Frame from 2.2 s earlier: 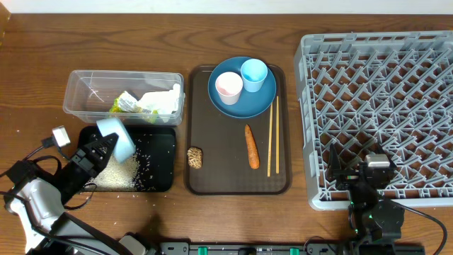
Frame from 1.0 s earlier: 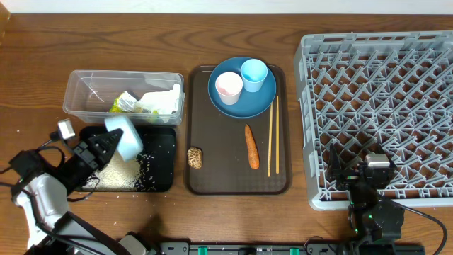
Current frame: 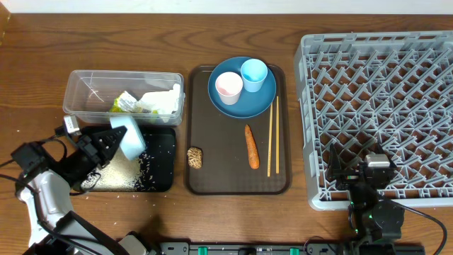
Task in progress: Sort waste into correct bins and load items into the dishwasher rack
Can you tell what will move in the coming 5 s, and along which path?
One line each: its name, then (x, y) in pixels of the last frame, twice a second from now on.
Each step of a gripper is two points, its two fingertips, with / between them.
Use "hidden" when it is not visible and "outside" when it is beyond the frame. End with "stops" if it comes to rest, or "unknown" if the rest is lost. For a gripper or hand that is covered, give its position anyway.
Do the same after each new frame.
light blue bowl: (129, 137) (151, 129) (174, 124) (197, 132) (221, 141) (225, 142) (225, 142) (226, 142) (228, 141) stops
left gripper: (127, 127)/(124, 132) (155, 124)/(152, 129) (181, 122)/(179, 127) (200, 132)/(202, 134) (219, 142)/(225, 140) (197, 145)/(210, 146) (189, 152)/(205, 153) (186, 156)/(205, 156) (188, 157)/(208, 158) (190, 159)/(209, 159) (191, 159)/(209, 160)

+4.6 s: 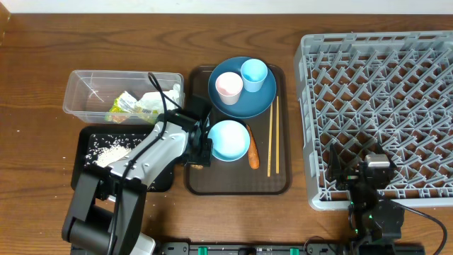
brown speckled mushroom: (197, 158) (199, 158) (200, 158) (200, 158) hidden hidden hidden (133, 151) stops
left gripper: (190, 159)/(209, 159) (192, 159)/(209, 160) (193, 160)/(209, 161) (193, 160)/(208, 161) (191, 158)/(206, 159) (158, 150)/(173, 151) (129, 147)/(144, 146) (127, 152)/(143, 149) (142, 146)/(162, 143) (202, 143)/(220, 147) (222, 150)/(238, 156)

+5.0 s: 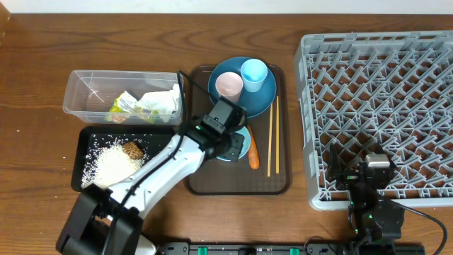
light blue bowl: (229, 140) (222, 141) (211, 138) (205, 137) hidden (205, 137) stops
orange carrot: (252, 147) (252, 147) (252, 147) (252, 147) (252, 147) (252, 147) (252, 147) (249, 147) (243, 148) stops
left gripper: (223, 151)/(239, 157) (200, 145)/(215, 148) (199, 134)/(214, 138) (220, 133)/(236, 137) (256, 143)/(271, 150) (257, 153)/(275, 160) (253, 153)/(270, 159) (239, 148)/(258, 150) (234, 148)/(258, 149) stops

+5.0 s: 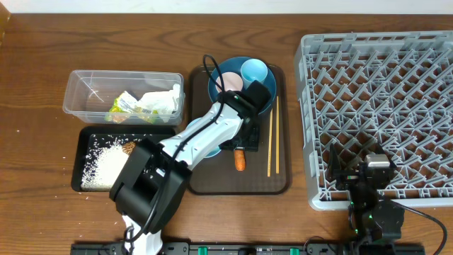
orange carrot: (240, 149) (240, 148) (239, 147) (233, 140) (200, 136) (141, 147) (113, 163) (117, 178) stops
left gripper: (233, 147)/(255, 148) (233, 147)/(252, 148) (233, 147)/(250, 148) (226, 141)/(242, 143) (193, 138)/(207, 137) (135, 152)/(145, 142) (110, 169)/(117, 156) (103, 184)/(120, 153) (93, 146)/(118, 126) (154, 130)/(173, 123) (171, 125)/(191, 120)

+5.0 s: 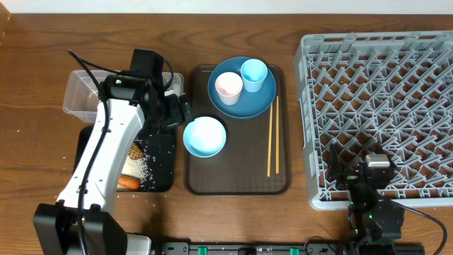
light blue bowl: (205, 137) (205, 137) (205, 137) (205, 137) (205, 137) (205, 137) (208, 137) (212, 137) (215, 138) (215, 137) (216, 127)
left gripper: (171, 125)/(191, 120) (173, 130)/(193, 126) (175, 135)/(194, 132) (177, 140)/(195, 138) (177, 140)/(196, 139) (180, 142)/(199, 141) (185, 143)/(199, 142) (190, 143)/(202, 142) (195, 144)/(203, 143) (195, 141)/(203, 140) (194, 132)/(202, 132)

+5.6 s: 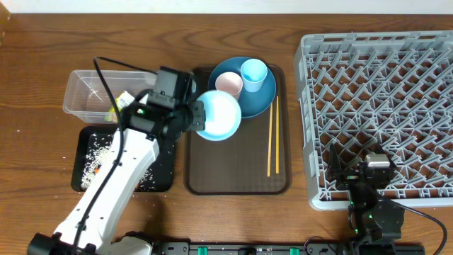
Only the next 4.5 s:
light blue bowl: (216, 115) (231, 96) (239, 89) (245, 84) (240, 88) (236, 92) stops
left gripper: (193, 123)/(200, 123) (205, 102)/(212, 102) (213, 94)/(221, 94) (221, 89)/(229, 89) (218, 91)/(226, 91) (215, 94)/(223, 94) stops
right gripper: (332, 145)/(379, 144) (328, 145)/(373, 140) (344, 121)/(396, 115) (331, 88)/(382, 82) (294, 92)/(338, 86) (263, 99)/(299, 93) (259, 101)/(295, 94) (255, 102)/(287, 96) (251, 102)/(277, 97) (250, 101)/(268, 97)

